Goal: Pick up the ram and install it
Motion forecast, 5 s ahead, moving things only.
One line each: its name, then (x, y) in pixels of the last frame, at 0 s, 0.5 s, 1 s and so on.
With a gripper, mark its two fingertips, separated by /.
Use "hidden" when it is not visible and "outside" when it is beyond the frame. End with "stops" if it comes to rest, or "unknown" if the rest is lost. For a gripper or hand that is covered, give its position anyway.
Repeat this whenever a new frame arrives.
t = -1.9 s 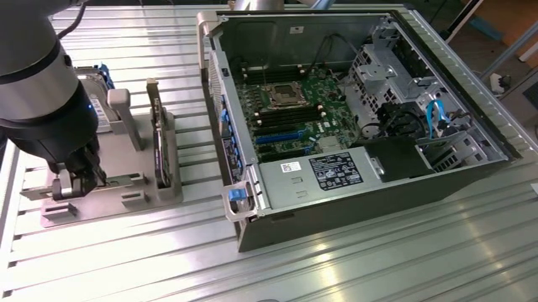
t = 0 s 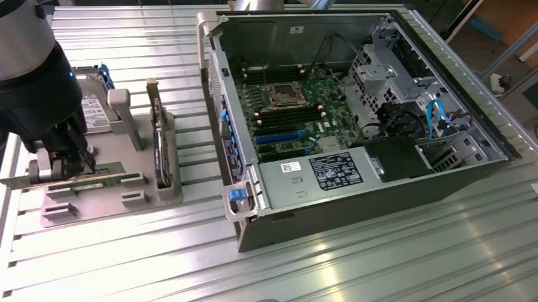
green RAM stick: (62, 175) (59, 173) (56, 171) (53, 168) (50, 166) (47, 165) (45, 164) (41, 161) (38, 158) (36, 157) (35, 155)
gripper: (86, 167)/(86, 168) (84, 164)/(84, 165) (81, 161)/(81, 162) (76, 157)/(76, 159) (73, 155)/(73, 156) (70, 153)/(70, 155) (68, 153)/(68, 154) (64, 150)/(64, 151) (61, 147)/(61, 148) (58, 143)/(58, 145) (58, 143)/(58, 145)

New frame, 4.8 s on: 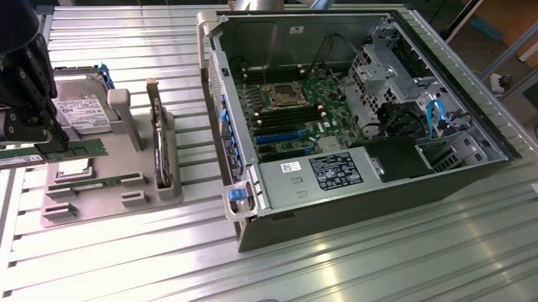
green RAM stick: (35, 156) (35, 154) (35, 152) (35, 150) (41, 149) (48, 148) (58, 147) (69, 146) (80, 144) (91, 142) (103, 139)
gripper: (58, 143)/(58, 145) (58, 141)/(58, 143) (59, 137)/(59, 139) (60, 137)/(59, 139) (66, 137)/(66, 138) (73, 136)/(73, 138) (86, 135)/(86, 136) (98, 133)/(98, 135) (109, 132)/(109, 133) (121, 130)/(121, 131) (132, 128)/(132, 129)

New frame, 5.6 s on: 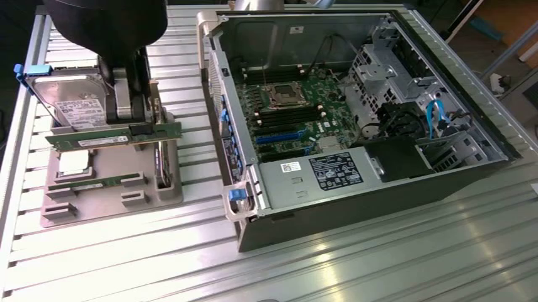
green RAM stick: (113, 137) (121, 134) (127, 132) (127, 132) (129, 131) (135, 130) (144, 129) (155, 128) (165, 127) (175, 125) (187, 124)
gripper: (145, 125)/(145, 126) (153, 123)/(153, 124) (155, 121)/(155, 122) (155, 120)/(155, 122) (156, 120)/(156, 122) (164, 119)/(164, 121) (173, 118)/(173, 119) (184, 117)/(184, 118) (194, 116)/(194, 117) (201, 115)/(201, 116) (211, 114)/(211, 115)

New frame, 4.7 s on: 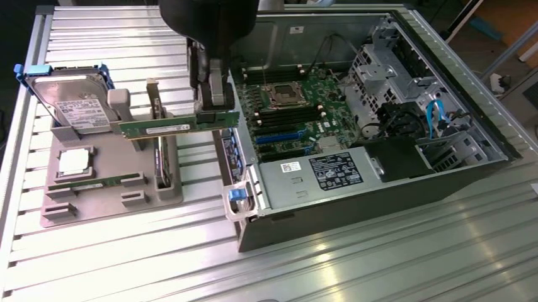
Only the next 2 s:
green RAM stick: (179, 125) (192, 123) (206, 122) (219, 120) (227, 119)
gripper: (205, 114)/(205, 115) (215, 113)/(215, 114) (227, 112)/(228, 113) (241, 110)/(241, 111) (252, 109)/(253, 110)

